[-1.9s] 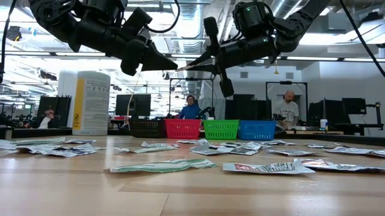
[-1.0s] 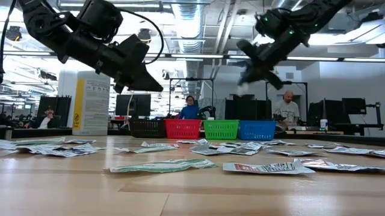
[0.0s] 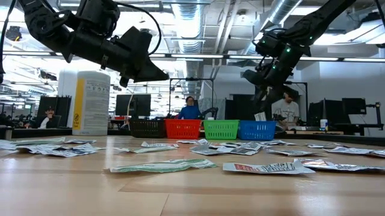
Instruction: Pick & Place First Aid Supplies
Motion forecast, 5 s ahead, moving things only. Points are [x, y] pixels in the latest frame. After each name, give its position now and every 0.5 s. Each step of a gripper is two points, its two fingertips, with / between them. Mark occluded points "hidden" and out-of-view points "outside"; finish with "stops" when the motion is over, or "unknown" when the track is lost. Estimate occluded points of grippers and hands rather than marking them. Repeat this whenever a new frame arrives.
robot's left gripper: [167, 78]/[167, 77] [167, 78]/[167, 77] [170, 75]/[170, 75] [164, 71]/[164, 71] [128, 62]/[127, 61] [111, 49]/[110, 48] [114, 52]/[113, 51] [106, 61]/[106, 60] [108, 62]/[107, 61] [111, 63]/[110, 62] [113, 63]/[112, 62]
robot's right gripper: [253, 106]/[260, 108] [247, 74]/[255, 77] [242, 64]/[245, 66] [225, 80]/[226, 82] [213, 90]/[211, 91] [185, 100]/[184, 103] [198, 110]/[190, 111] [198, 158]/[189, 154] [196, 158]/[189, 155] [197, 159]/[195, 158] [196, 157]/[196, 157]

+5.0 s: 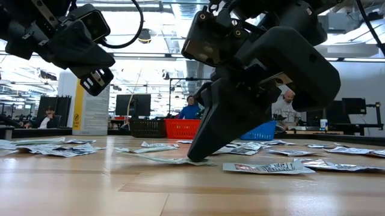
green and white bandage packet: [166, 159] [170, 154] [177, 99] [190, 62] [214, 79] [243, 95] [253, 101] hidden hidden hidden hidden
robot's left gripper: [113, 63]/[112, 62] [114, 63]/[113, 62] [117, 63]/[116, 62] [135, 73]/[135, 72] [148, 82]/[148, 82] [149, 87]/[149, 86] [148, 89]/[148, 88] [148, 88]/[148, 88] [148, 86]/[148, 86] [144, 81]/[143, 81] [133, 78]/[132, 76]
robot's right gripper: [196, 157]/[196, 157] [197, 136]/[197, 136] [189, 70]/[189, 70] [207, 53]/[207, 53] [219, 74]/[219, 74] [253, 92]/[253, 92] [258, 96]/[258, 96] [254, 95]/[256, 95] [220, 79]/[220, 80] [205, 62]/[205, 63] [222, 62]/[222, 64]

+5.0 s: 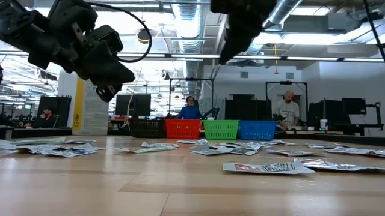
green and white bandage packet: [146, 149] [146, 149] [146, 149] [146, 149] [146, 149] [156, 149] [153, 151] [159, 126] [168, 95] [180, 54] [189, 24]
robot's left gripper: [133, 78]/[132, 76] [134, 70]/[127, 65] [116, 105]/[102, 103] [132, 129]/[116, 130] [134, 139]/[117, 142] [134, 166]/[115, 168] [126, 167]/[122, 167] [142, 134]/[141, 134] [174, 64]/[174, 64] [180, 26]/[180, 26] [186, 2]/[186, 1]
robot's right gripper: [222, 62]/[222, 64] [269, 78]/[267, 80] [281, 96]/[278, 97] [281, 95]/[279, 97] [279, 93]/[277, 95] [277, 92]/[275, 94] [276, 92]/[274, 94] [272, 88]/[270, 90] [244, 57]/[242, 60] [224, 40]/[224, 44] [217, 19]/[218, 31]

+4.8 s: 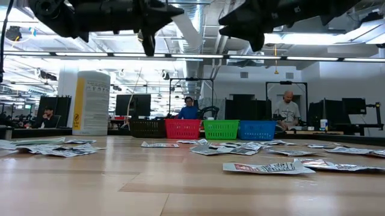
green and white bandage packet: [187, 30] [191, 15] [195, 2] [194, 2] [194, 1] [193, 1] [200, 10] [221, 45] [246, 85] hidden hidden
robot's left gripper: [184, 12]/[184, 12] outside outside outside outside outside outside outside [163, 12]/outside [162, 11]/outside [151, 55]/[151, 47]
robot's right gripper: [219, 24]/[219, 32] [216, 11]/[217, 26] [203, 5]/[204, 20] outside/[191, 7] [192, 12]/[192, 13] [192, 9]/[192, 9] [193, 17]/[193, 17] [230, 84]/[230, 84] [259, 105]/[259, 105] [258, 113]/[264, 112] [250, 93]/[257, 93]

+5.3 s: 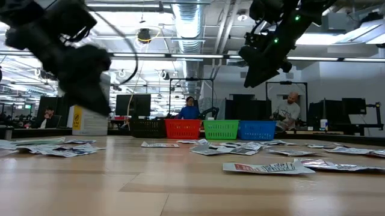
green and white bandage packet: [37, 142] [37, 142] [37, 142] [37, 142] [33, 141] [32, 141] [38, 141] [63, 132] [114, 109] [129, 84] [144, 59]
robot's left gripper: [106, 116]/[108, 112] [50, 129]/[46, 122] [52, 89]/[42, 74] [62, 120]/[57, 115] [63, 129]/[60, 128] [61, 143]/[58, 144] [65, 138]/[65, 138] [92, 122]/[92, 122] [127, 90]/[127, 90] [144, 68]/[144, 68] [152, 43]/[152, 43]
robot's right gripper: [245, 87]/[251, 87] [242, 84]/[247, 84] [240, 83]/[246, 83] [239, 80]/[243, 81] [238, 80]/[243, 80] [238, 80]/[243, 80] [239, 80]/[243, 80] [238, 80]/[243, 81] [230, 74]/[235, 77] [213, 34]/[213, 42] [206, 19]/[205, 35]

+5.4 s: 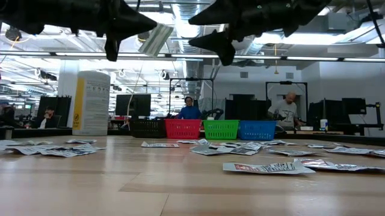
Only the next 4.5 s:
green and white bandage packet: [156, 40] [157, 33] [157, 27] [161, 31] [167, 41] [190, 59] [236, 89] [256, 112] hidden hidden
robot's left gripper: [157, 25]/[157, 25] [157, 12]/[157, 11] [157, 10]/[157, 10] [157, 10]/[157, 10] [157, 13]/[157, 6] [147, 9]/outside [138, 23]/[140, 12] [137, 27]/[139, 15] [137, 28]/[139, 17] [128, 61]/[129, 55]
robot's right gripper: [189, 24]/[189, 43] [169, 10]/[169, 29] [155, 2]/[156, 19] [157, 22]/[157, 22] [158, 24]/[158, 24] [185, 64]/[185, 64] [245, 92]/[245, 92] [250, 103]/[250, 103] [246, 101]/[253, 105] [239, 78]/[247, 83]

